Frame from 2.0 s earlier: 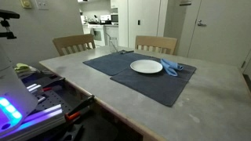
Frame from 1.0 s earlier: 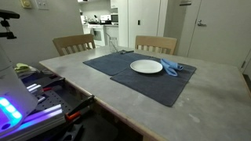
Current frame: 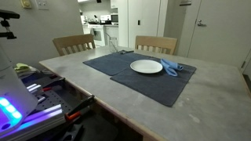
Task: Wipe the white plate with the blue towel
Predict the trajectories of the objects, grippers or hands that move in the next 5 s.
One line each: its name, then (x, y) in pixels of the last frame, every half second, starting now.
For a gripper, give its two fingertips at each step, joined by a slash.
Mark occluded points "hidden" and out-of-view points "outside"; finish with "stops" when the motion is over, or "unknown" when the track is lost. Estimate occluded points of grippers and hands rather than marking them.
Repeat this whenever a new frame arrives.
gripper: outside/(100, 2) (132, 10)/(117, 13) (137, 15)/(122, 17) (138, 12)/(123, 15) (153, 18)/(139, 20) (171, 33)/(157, 35) (172, 35)/(158, 37) (173, 40)/(161, 44) (190, 40)/(177, 47) (190, 41)/(177, 48) (193, 40)/(179, 47)

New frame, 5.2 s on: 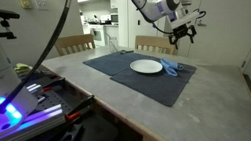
blue towel: (171, 67) (171, 67) (171, 67) (171, 67) (171, 67) (171, 67) (171, 67) (171, 66) (173, 61) (178, 49) (183, 36)
gripper: (191, 43)/(178, 49) (196, 47)/(180, 51) (192, 51)/(177, 52) (185, 57)/(171, 58) (181, 61)/(167, 62) (179, 65)/(165, 65) (177, 67)/(167, 67) (174, 66)/(172, 66) (177, 60)/(176, 60) (184, 44)/(183, 44) (190, 28)/(189, 28)

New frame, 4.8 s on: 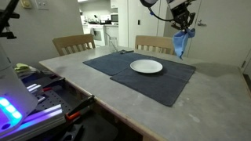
blue towel: (182, 41) (182, 30) (172, 32) (157, 41) (149, 49) (156, 58) (151, 65) (150, 66) (147, 67) (145, 68) (141, 67)
gripper: (188, 34)/(187, 35) (190, 21)/(189, 22) (179, 25)/(178, 25) (166, 32)/(164, 32) (154, 41)/(153, 42) (162, 49)/(161, 50) (154, 60)/(153, 61) (151, 63)/(150, 64) (146, 66)/(145, 66) (141, 68)/(140, 68) (134, 66)/(133, 66)

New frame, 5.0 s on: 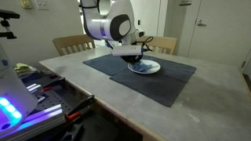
blue towel: (141, 67) (143, 67) (154, 68) (152, 67) (146, 66) (147, 67) (156, 69) (155, 70) (147, 69) (143, 68) (151, 65)
gripper: (134, 66)/(133, 66) (137, 66)/(136, 66) (150, 68)/(149, 68) (148, 68)/(147, 68) (138, 65)/(137, 66) (138, 66)/(137, 66) (151, 70)/(150, 71) (147, 71)/(146, 72) (138, 69)/(137, 69) (133, 67)/(132, 67) (146, 63)/(145, 63)

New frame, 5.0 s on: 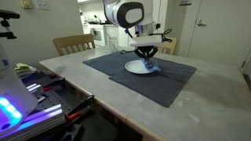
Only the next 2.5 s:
blue towel: (151, 65) (165, 62) (180, 66) (176, 75) (172, 78) (171, 78)
gripper: (146, 63)/(145, 63) (170, 53)/(169, 54) (189, 54)/(188, 55) (179, 69)/(178, 70) (171, 74)/(170, 74) (176, 69)/(168, 68)

